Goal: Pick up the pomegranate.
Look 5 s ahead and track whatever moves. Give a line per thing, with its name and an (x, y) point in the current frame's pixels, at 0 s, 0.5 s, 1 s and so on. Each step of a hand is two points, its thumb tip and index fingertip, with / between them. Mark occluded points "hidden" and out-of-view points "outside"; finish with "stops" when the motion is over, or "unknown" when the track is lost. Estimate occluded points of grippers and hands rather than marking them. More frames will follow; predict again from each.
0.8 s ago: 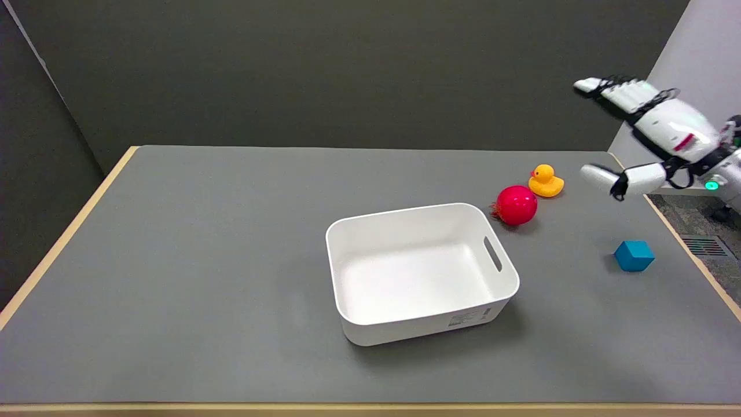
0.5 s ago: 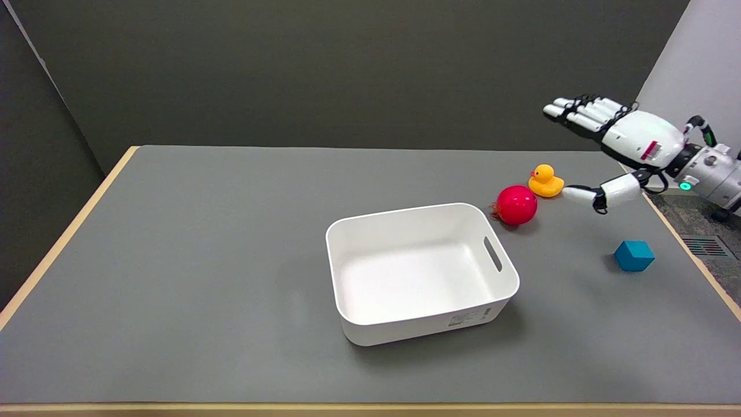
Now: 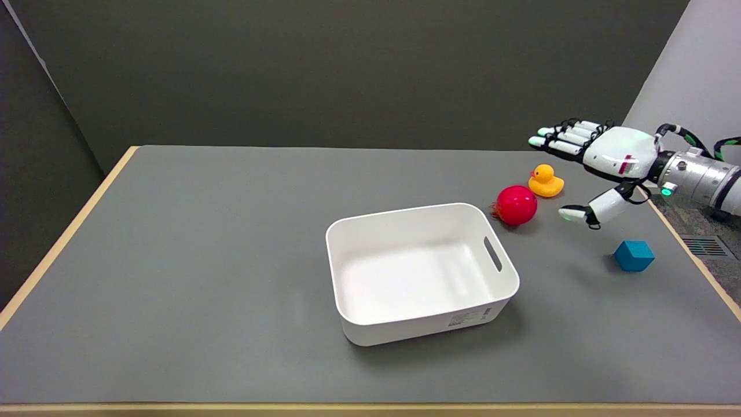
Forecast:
red pomegranate: (516, 205) (516, 205) (516, 205) (516, 205) (516, 205) (516, 205) (516, 204) (514, 202) (516, 204) (519, 196) (521, 186)
white robot hand: (560, 212)/(530, 141) (555, 215)/(521, 148) (527, 211)/(495, 145) (515, 215)/(484, 153) (512, 220)/(482, 161) (511, 224)/(484, 167) (512, 226)/(486, 173) (521, 220)/(491, 182) (521, 222)/(496, 188) (521, 217)/(503, 179) (520, 211)/(512, 166)

